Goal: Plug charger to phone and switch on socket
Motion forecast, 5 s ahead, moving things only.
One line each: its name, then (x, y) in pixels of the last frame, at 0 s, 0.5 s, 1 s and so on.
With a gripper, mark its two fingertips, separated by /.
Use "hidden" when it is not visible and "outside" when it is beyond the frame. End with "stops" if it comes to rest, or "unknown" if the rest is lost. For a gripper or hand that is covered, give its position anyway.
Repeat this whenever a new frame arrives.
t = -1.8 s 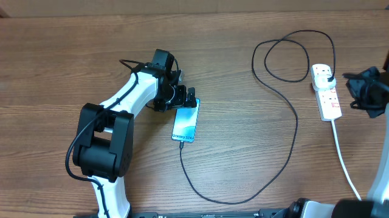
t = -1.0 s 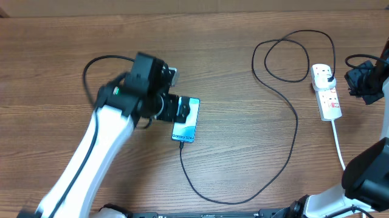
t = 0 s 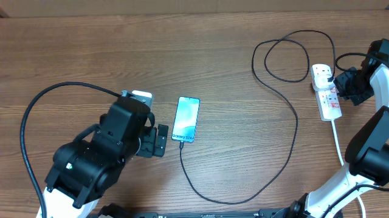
robot's left gripper: (124, 123)/(162, 130) (79, 133)/(121, 127) (65, 147)/(108, 138) (65, 147)/(108, 138) (65, 147)/(108, 138) (51, 163)/(96, 152) (43, 199)/(87, 183) outside/(92, 212) outside/(92, 216) outside outside
robot's right gripper: (341, 93)/(341, 93) (341, 89)/(341, 89) (334, 90)/(334, 90) (336, 89)/(336, 89) (332, 91)/(332, 91) (339, 90)/(339, 90) (385, 56)/(385, 56) outside outside outside outside

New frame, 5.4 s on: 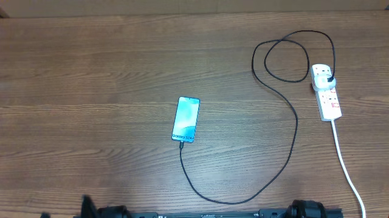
robot's left gripper: (46, 216)/(86, 198) (59, 167)/(91, 151) (86, 139)/(112, 126) (93, 133)/(118, 123) (94, 134)/(119, 124) (94, 134)/(119, 124) (95, 134)/(119, 124) (90, 132)/(123, 126) stops

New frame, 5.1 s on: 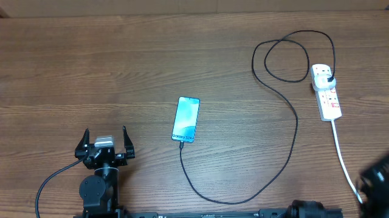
robot's right gripper: outside (341, 107)/(362, 122) (318, 112)/(339, 128) (312, 116)/(329, 133) (312, 116)/(329, 133) (312, 116)/(328, 133) (319, 115)/(335, 129) (314, 115)/(334, 129) (296, 117)/(329, 124) stops

